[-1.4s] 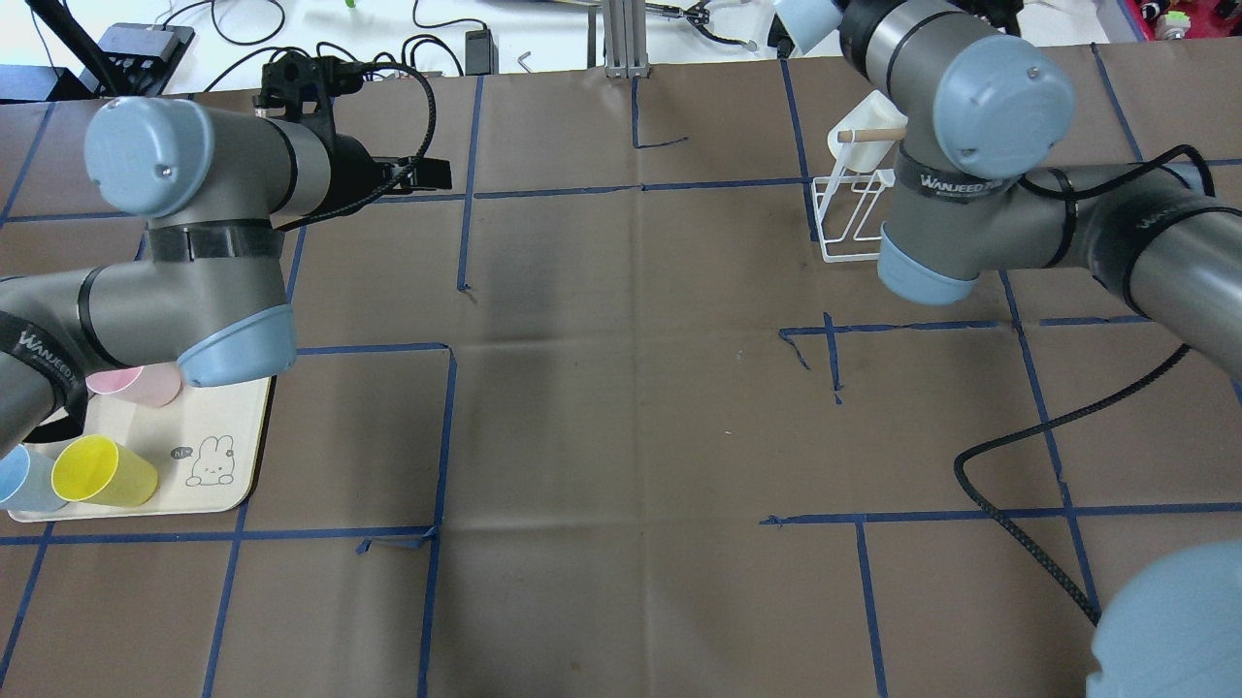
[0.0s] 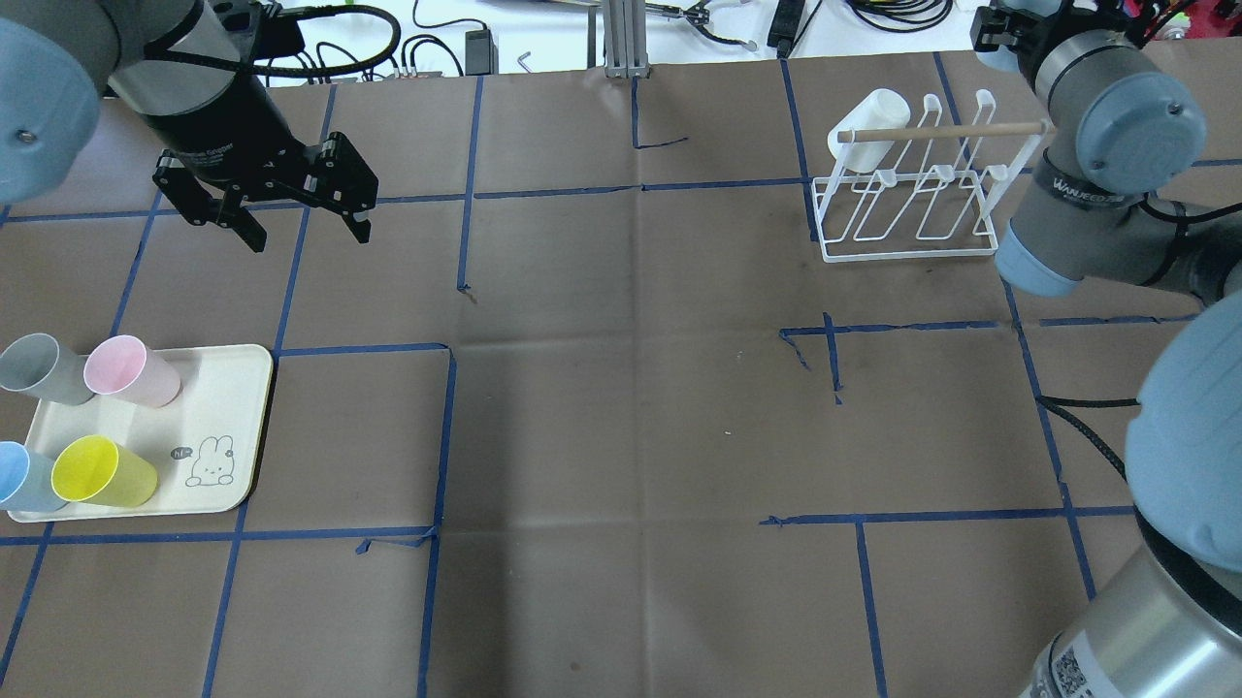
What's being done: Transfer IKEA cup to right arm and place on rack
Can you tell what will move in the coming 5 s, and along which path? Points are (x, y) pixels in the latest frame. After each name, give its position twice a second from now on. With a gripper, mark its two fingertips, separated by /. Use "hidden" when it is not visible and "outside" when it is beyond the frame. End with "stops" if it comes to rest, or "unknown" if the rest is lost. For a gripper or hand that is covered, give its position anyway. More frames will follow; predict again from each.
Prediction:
light blue cup: (1005, 35) (1008, 46) (1010, 60) (1010, 66) (1004, 72) (993, 80) (975, 113) (968, 126) stops
robot's left gripper: (267, 244)/(362, 235) (269, 233)/(364, 223) (262, 227)/(358, 218) (265, 224)/(360, 215) (283, 224)/(379, 216) stops
robot's right gripper: (997, 4)/(1057, 8) (987, 28)/(1045, 32) (996, 46)/(1052, 50) (992, 50)/(1048, 55) (986, 52)/(1042, 57) (975, 65)/(1030, 70) (964, 64)/(1039, 71) (979, 16)/(1059, 22) (951, 1)/(1033, 6) outside (824, 95)/(919, 90)

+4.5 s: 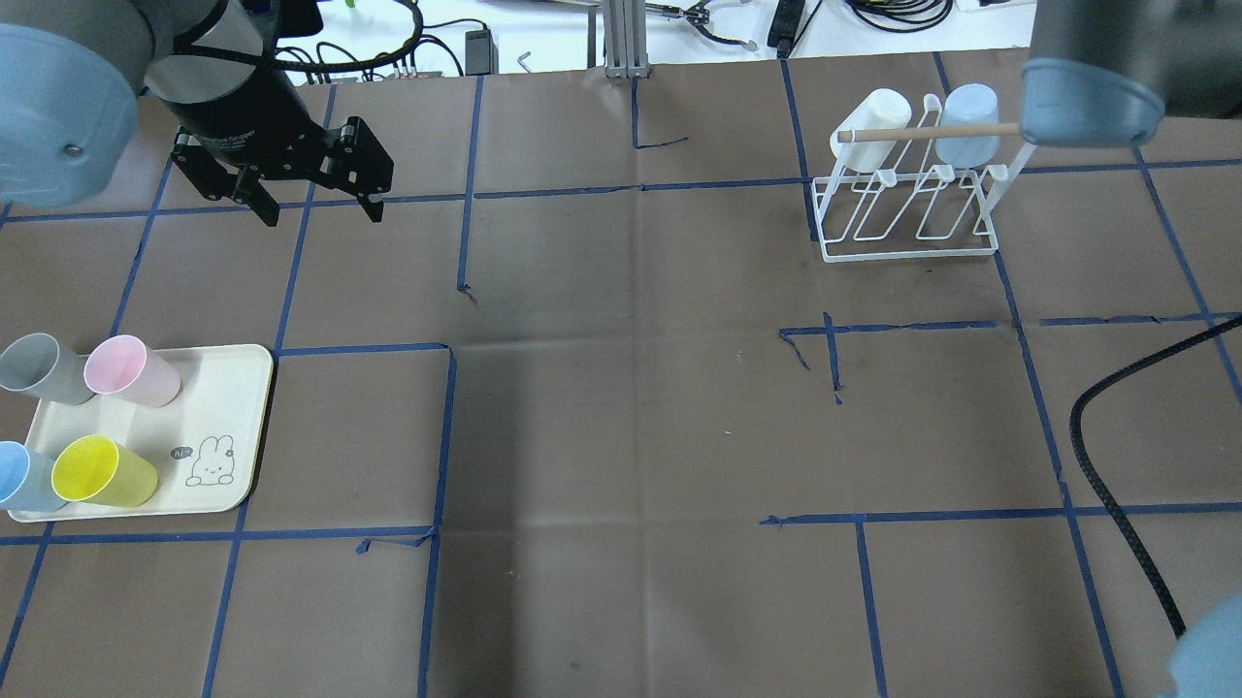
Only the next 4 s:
robot's right gripper: outside (828, 85)/(922, 80) (818, 165)/(919, 166) (823, 169)/(927, 170) (838, 190)/(945, 190) (845, 221)/(954, 222) stops

